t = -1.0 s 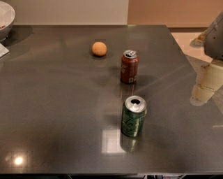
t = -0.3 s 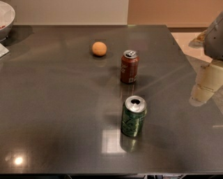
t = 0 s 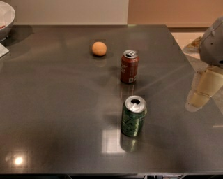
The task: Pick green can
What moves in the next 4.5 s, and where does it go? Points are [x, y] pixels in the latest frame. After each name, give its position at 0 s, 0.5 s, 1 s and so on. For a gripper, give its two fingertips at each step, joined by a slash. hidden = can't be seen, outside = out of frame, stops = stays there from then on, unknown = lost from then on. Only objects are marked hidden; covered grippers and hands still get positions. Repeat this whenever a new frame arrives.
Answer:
green soda can: [134, 116] [134, 116] [134, 116] [134, 116] [134, 116] [133, 116] [135, 111] [138, 102] [140, 89] [140, 78]
robot gripper: [183, 50]/[190, 109] [167, 65]/[178, 124] [155, 73]/[166, 132] [144, 78]/[155, 137] [134, 83]/[144, 142] [128, 95]/[133, 131] [128, 94]/[131, 119] [131, 85]/[133, 109] [134, 70]/[136, 96] [135, 57]/[136, 85]

